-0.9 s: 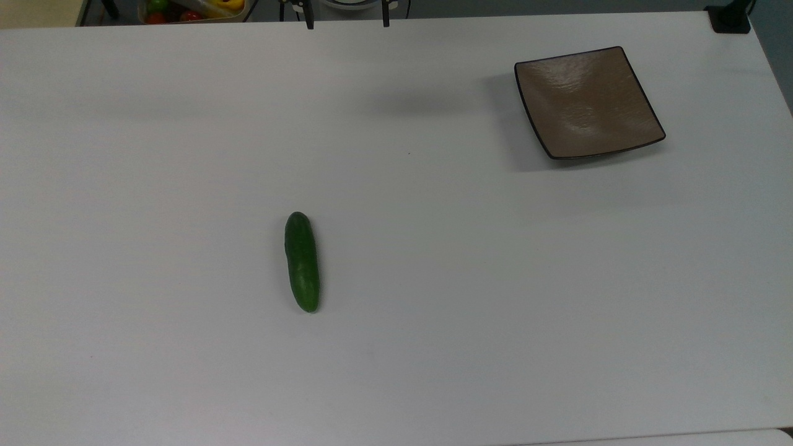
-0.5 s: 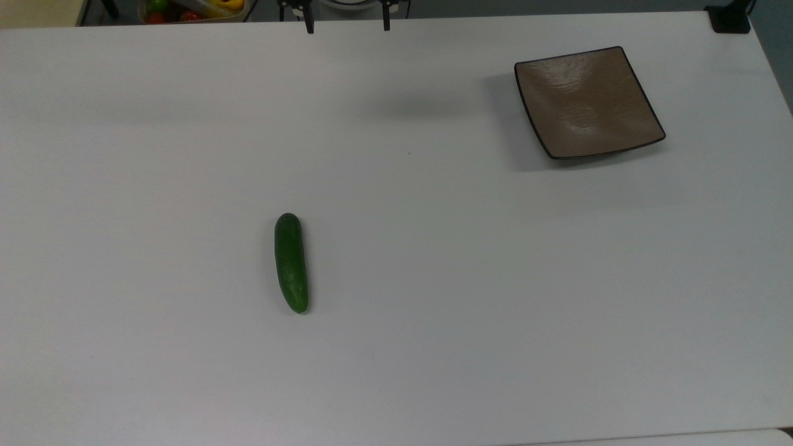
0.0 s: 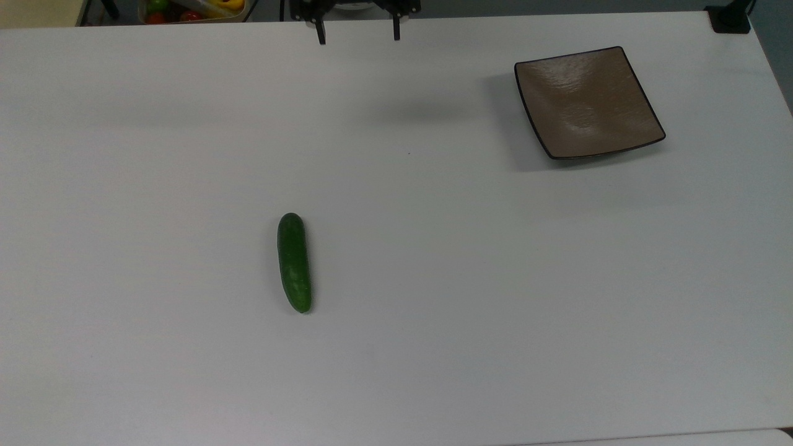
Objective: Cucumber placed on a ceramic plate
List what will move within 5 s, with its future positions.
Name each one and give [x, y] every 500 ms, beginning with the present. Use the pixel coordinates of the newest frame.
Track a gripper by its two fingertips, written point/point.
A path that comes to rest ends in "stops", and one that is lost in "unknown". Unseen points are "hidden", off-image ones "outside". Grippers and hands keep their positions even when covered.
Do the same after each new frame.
green cucumber: [294, 263] [297, 263] [296, 263] [295, 263] [294, 263] [297, 263] [289, 263] [281, 230] [296, 149] [347, 88] [439, 47]
gripper: [326, 40]/[393, 37] [316, 123]/[383, 121] [293, 189]/[357, 191] [279, 230]/[339, 233] [270, 256]/[328, 259] [267, 271]/[317, 273] [276, 276]/[303, 278] [267, 242]/[297, 245] [283, 153]/[315, 155] [333, 94]/[365, 93] [430, 52]/[460, 46]

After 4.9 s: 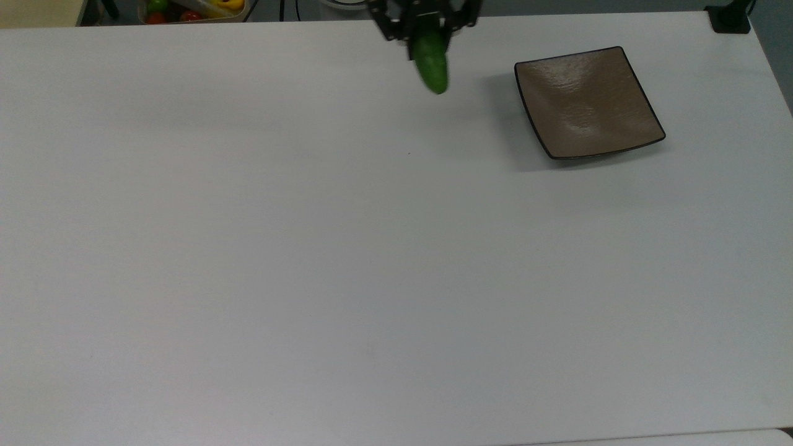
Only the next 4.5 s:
green cucumber: [426, 46] [507, 52] [577, 64] [588, 94] [578, 106] [568, 108] [584, 107] stops
gripper: [414, 55]/[445, 49] [508, 46]/[536, 40] [567, 69]/[593, 63] [580, 105]/[604, 101] [575, 108]/[609, 102] [571, 102]/[622, 93] [532, 52]/[591, 48] outside outside/[417, 7] [304, 45]/[371, 42]

